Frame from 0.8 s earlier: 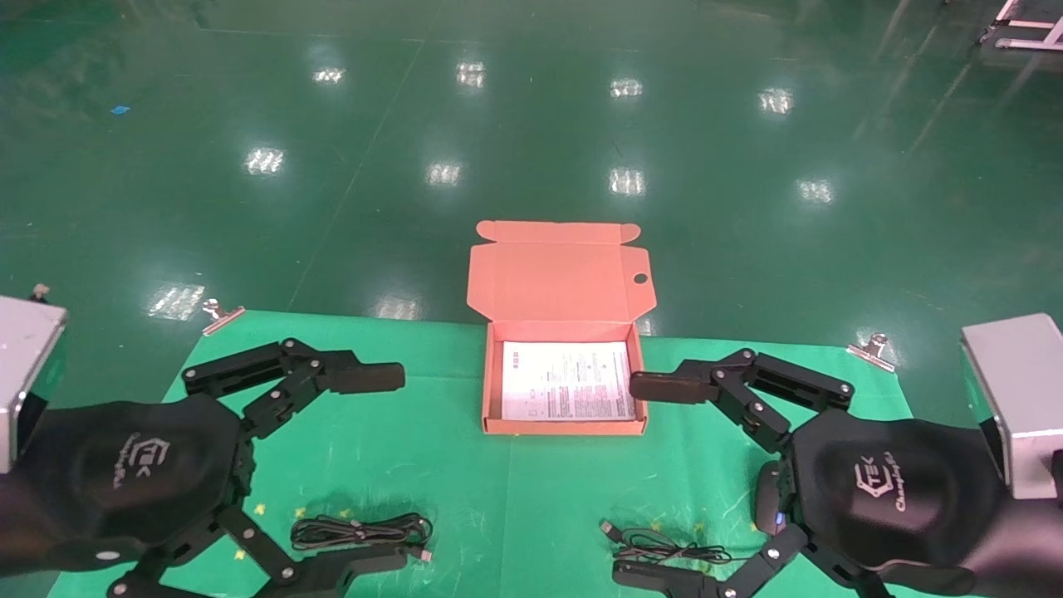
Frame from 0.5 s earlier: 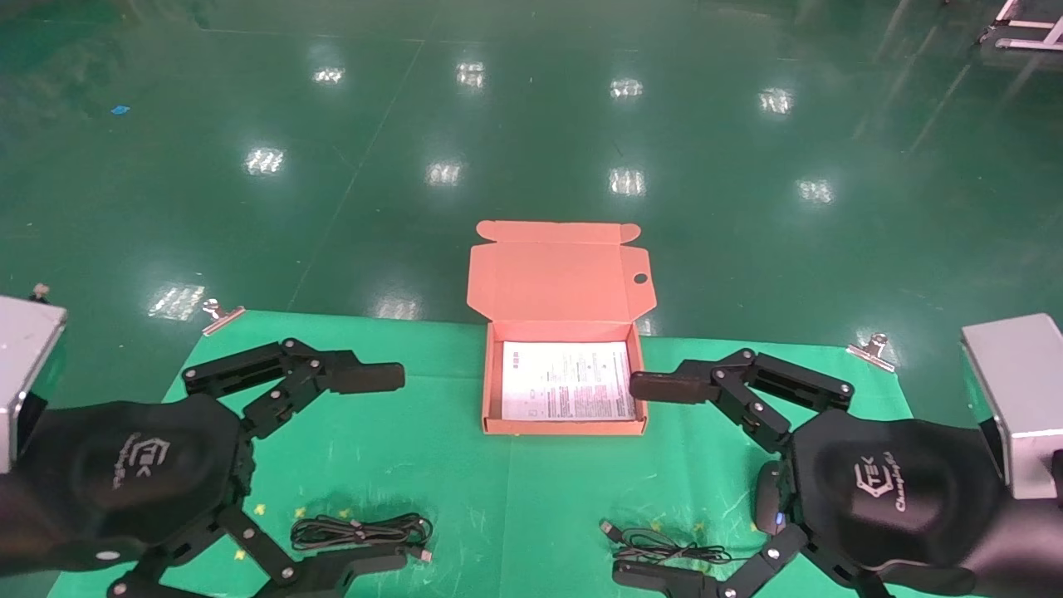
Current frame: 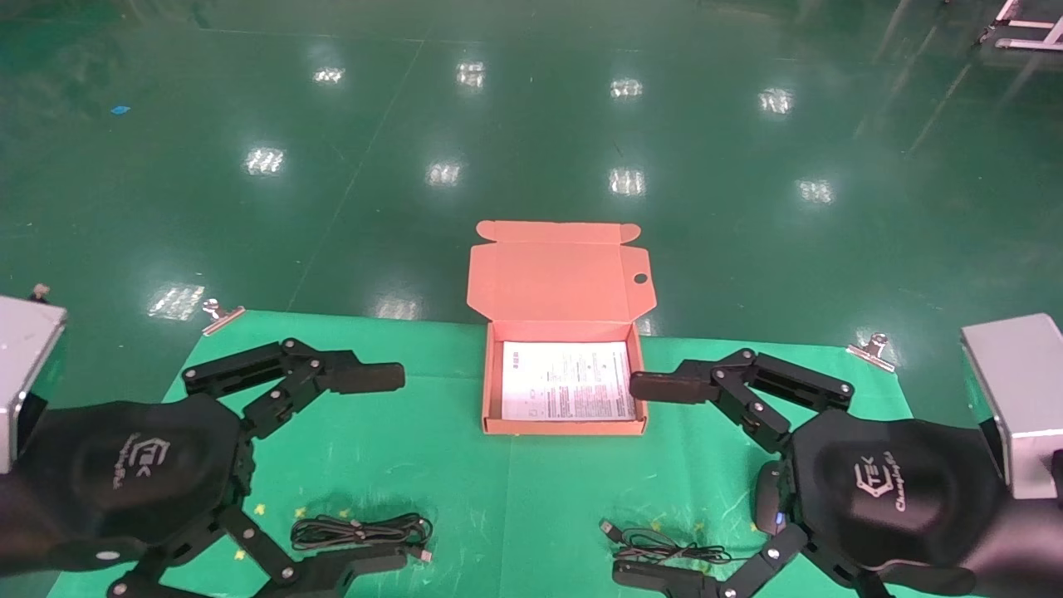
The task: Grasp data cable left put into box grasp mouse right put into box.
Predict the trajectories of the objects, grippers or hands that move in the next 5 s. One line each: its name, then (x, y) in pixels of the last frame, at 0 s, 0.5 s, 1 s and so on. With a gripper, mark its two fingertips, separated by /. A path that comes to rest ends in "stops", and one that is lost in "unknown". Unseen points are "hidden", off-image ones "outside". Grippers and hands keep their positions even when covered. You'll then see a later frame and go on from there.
coiled black data cable: (362, 535) (362, 535) (362, 535) (362, 535) (362, 535) (362, 535) (362, 535) (362, 535) (362, 535) (358, 499) (347, 408)
black wired mouse: (776, 497) hidden hidden (776, 497) (776, 497) (776, 497) (776, 497) (776, 497) (776, 497) (766, 473) (743, 412)
robot's left gripper: (388, 537)/(389, 392) (392, 549)/(396, 405) outside/(401, 491) (308, 596)/(342, 508) (321, 574)/(341, 498) (335, 580)/(346, 509) (341, 579)/(348, 512) (342, 572)/(347, 510) (346, 564)/(349, 519) (349, 551)/(351, 533) (328, 494)/(329, 487)
robot's right gripper: (646, 545)/(651, 407) (647, 546)/(652, 407) (650, 593)/(635, 469) (704, 594)/(662, 510) outside/(684, 527) outside/(690, 536) (720, 596)/(696, 528) (717, 590)/(696, 525) (711, 582)/(696, 534) (704, 568)/(698, 548) (733, 479)/(732, 473)

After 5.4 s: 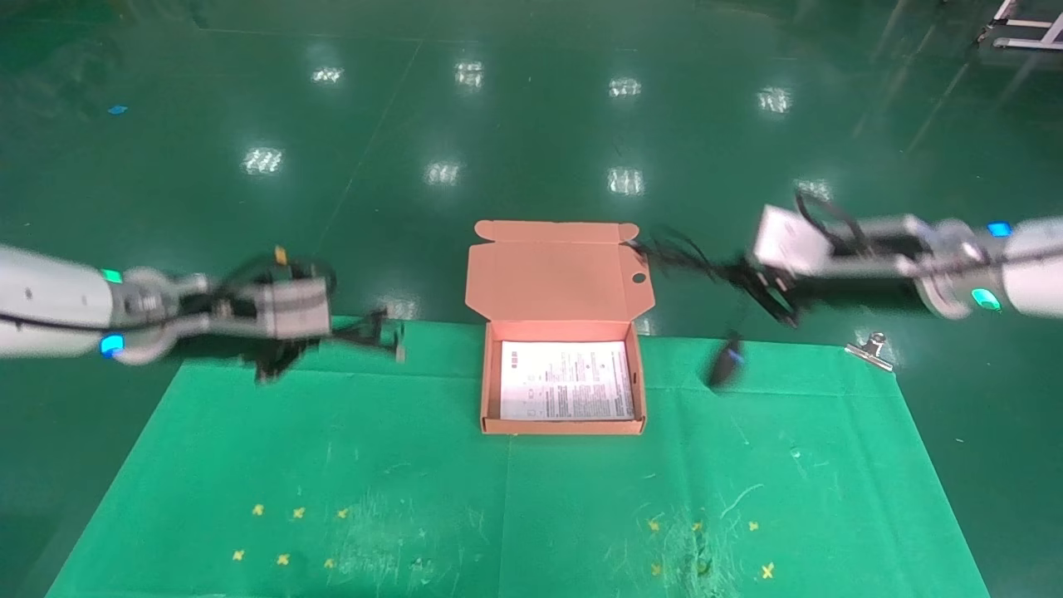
coiled black data cable: (339, 336) (380, 232) (398, 193) (379, 252) (367, 287) (367, 286) (367, 286) (442, 310) (538, 334) (569, 349) (566, 366)
black wired mouse: (724, 364) (615, 289) (547, 259) (542, 296) (531, 342) (513, 400) (520, 397) (530, 400) stops
robot's left gripper: (319, 351)/(319, 345) (356, 210)/(354, 204) (380, 196)/(379, 190) (370, 270)/(369, 264) (342, 296)/(341, 291) (341, 298)/(340, 292) (345, 299)/(345, 293) (441, 325)/(441, 319) (516, 337)/(516, 332) (553, 352)/(553, 347) (553, 353)/(554, 343)
robot's right gripper: (709, 299)/(710, 294) (588, 175)/(589, 170) (541, 139)/(543, 134) (520, 201)/(520, 196) (500, 281)/(501, 276) (522, 335)/(523, 331) (554, 355)/(556, 351) (611, 332)/(618, 321) (719, 295)/(741, 263) (743, 292)/(778, 243) (743, 294)/(781, 241)

